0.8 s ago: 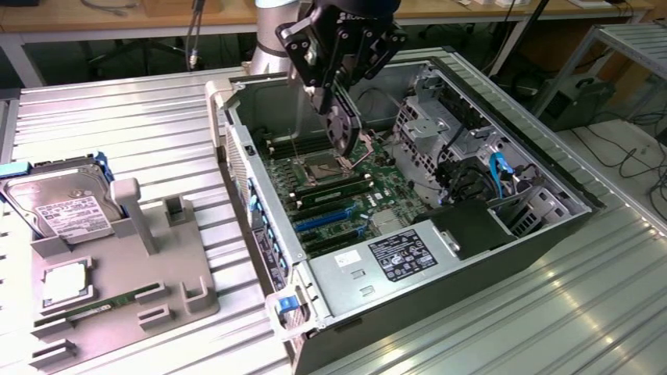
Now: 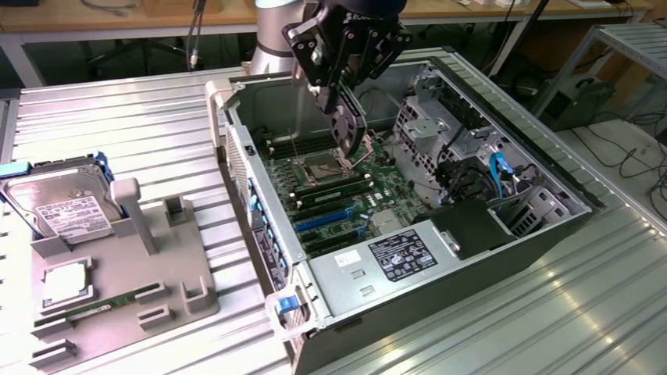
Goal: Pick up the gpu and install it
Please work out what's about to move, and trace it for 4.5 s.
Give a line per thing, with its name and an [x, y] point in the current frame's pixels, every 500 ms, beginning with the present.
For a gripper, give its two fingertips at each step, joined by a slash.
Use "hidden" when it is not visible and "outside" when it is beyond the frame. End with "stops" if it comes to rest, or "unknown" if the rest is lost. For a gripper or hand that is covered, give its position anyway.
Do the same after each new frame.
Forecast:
graphics card with black fan: [338, 109] [341, 109] [345, 108] [349, 107] [351, 106] [354, 106] [358, 105] [364, 104] [369, 103] [374, 102]
gripper: [340, 107]/[327, 109] [343, 107]/[330, 109] [346, 107]/[333, 109] [349, 106]/[336, 109] [352, 106]/[339, 108] [355, 106]/[342, 108] [360, 105]/[347, 107] [365, 105]/[353, 107] [371, 104]/[358, 106] [378, 103]/[366, 105]

